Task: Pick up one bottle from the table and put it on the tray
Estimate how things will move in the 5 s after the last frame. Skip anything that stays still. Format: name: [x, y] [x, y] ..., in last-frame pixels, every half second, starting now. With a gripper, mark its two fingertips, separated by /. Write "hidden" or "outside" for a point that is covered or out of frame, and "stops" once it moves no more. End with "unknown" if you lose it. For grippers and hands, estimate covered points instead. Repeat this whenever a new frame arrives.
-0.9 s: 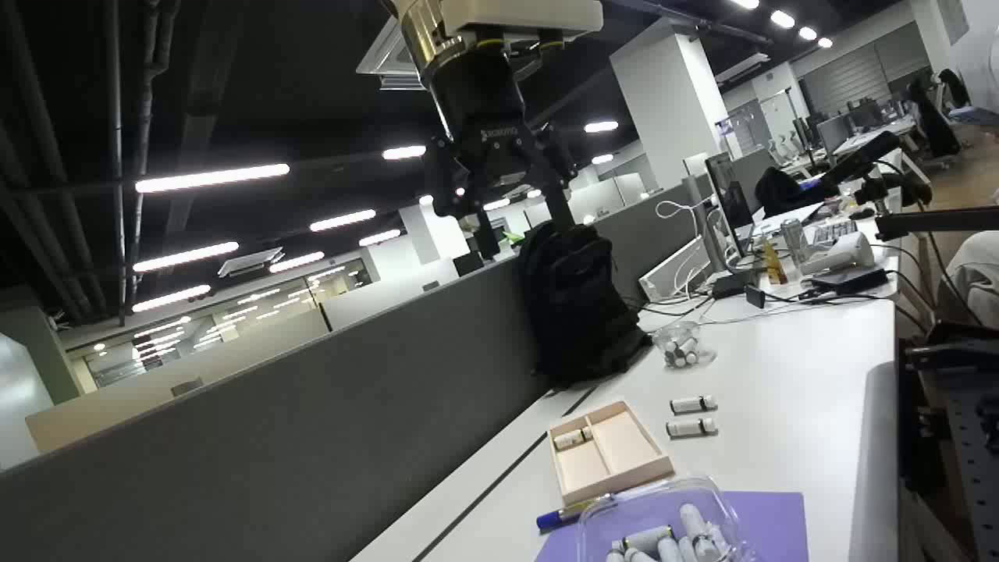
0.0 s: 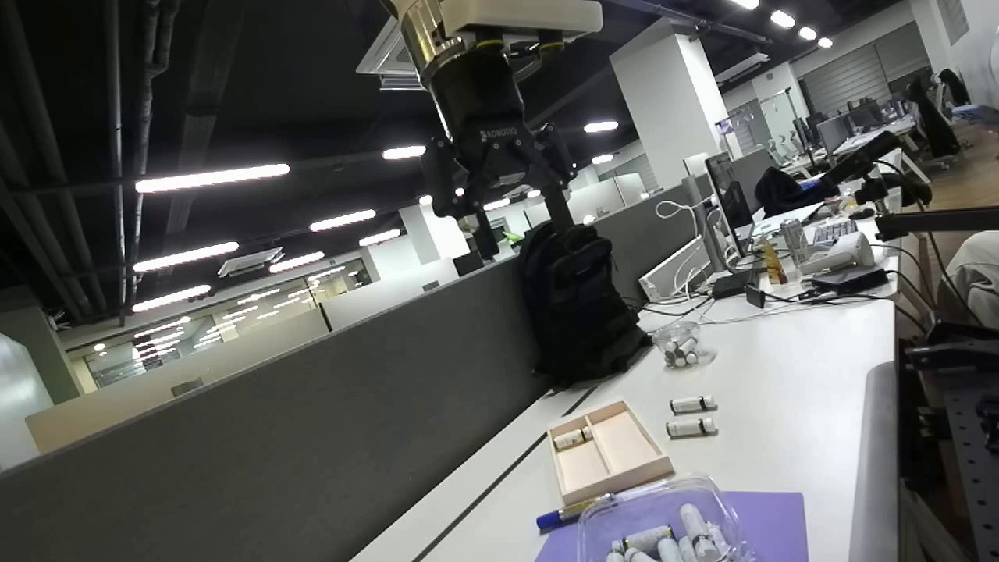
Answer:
gripper: [560, 232]/[492, 254] [556, 230]/[496, 256] [574, 234]/[534, 264] [596, 265]/[560, 293] [592, 267]/[556, 293] [624, 290]/[596, 311] [667, 306]/[640, 327] [657, 308]/[630, 328] [661, 343]/[637, 366] [689, 377]/[670, 402] [699, 396]/[684, 420]

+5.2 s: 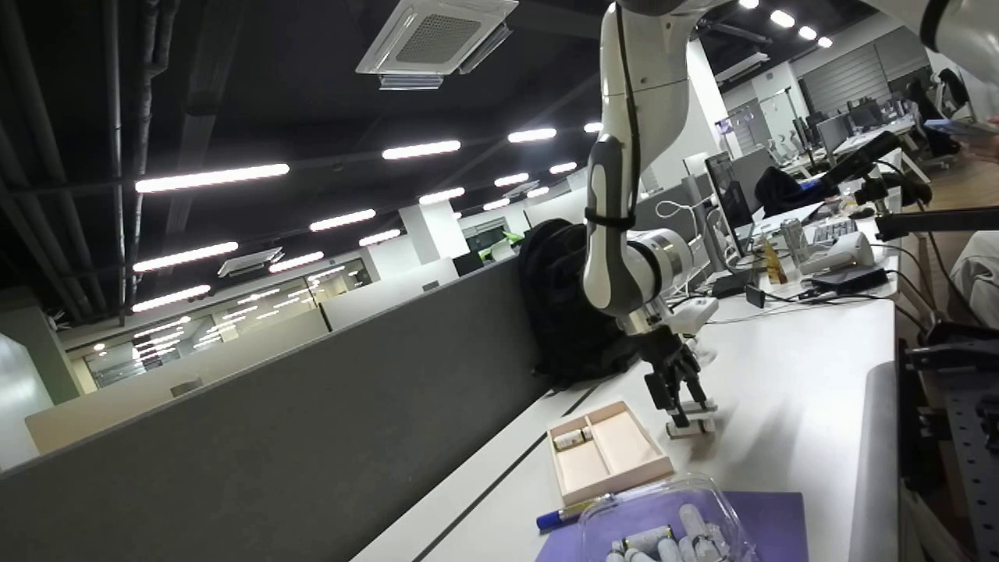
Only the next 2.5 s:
small white bottle: [692, 428] [692, 428] [686, 426] [645, 419] [631, 422] [625, 429]
gripper: [699, 400]/[685, 424] [696, 412]/[686, 429] [689, 422]/[685, 429] [650, 416]/[645, 422] [622, 415]/[614, 419] [625, 424]/[615, 428]

